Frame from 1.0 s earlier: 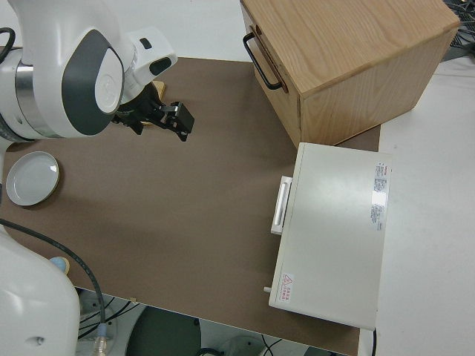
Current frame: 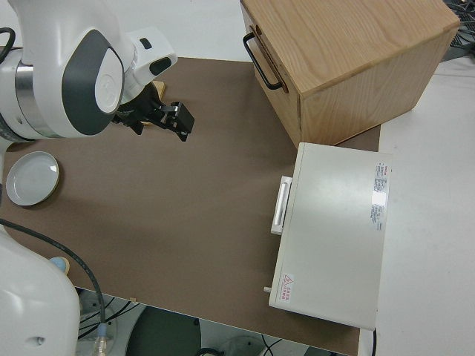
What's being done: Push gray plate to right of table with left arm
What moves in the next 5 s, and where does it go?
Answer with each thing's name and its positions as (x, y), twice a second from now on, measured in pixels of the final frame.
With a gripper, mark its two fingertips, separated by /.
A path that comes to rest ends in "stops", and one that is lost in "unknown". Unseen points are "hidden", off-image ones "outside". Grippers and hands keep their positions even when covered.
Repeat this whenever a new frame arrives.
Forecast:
gray plate: (33, 179) (33, 179) (33, 179) (33, 179) (33, 179) (33, 179) (33, 179) (33, 179) (33, 178) (34, 179) (59, 186)
left gripper: outside outside outside outside outside outside outside (16, 180)/(5, 184) (15, 179)/(8, 182) (16, 179)/(12, 181) (39, 187)/(35, 189)

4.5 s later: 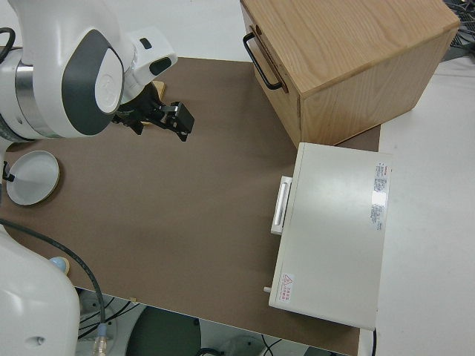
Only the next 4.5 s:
gray plate: (33, 178) (57, 186) (82, 194) (105, 200) (125, 202) (138, 205) (147, 208) stops
left gripper: (14, 178)/(10, 180) (37, 186)/(34, 188) (61, 194)/(57, 196) (83, 200)/(79, 203) (102, 203)/(98, 205) (118, 207)/(111, 210) (127, 208)/(115, 212) (87, 185)/(78, 186) (48, 162)/(40, 160) (27, 150)/(21, 146)

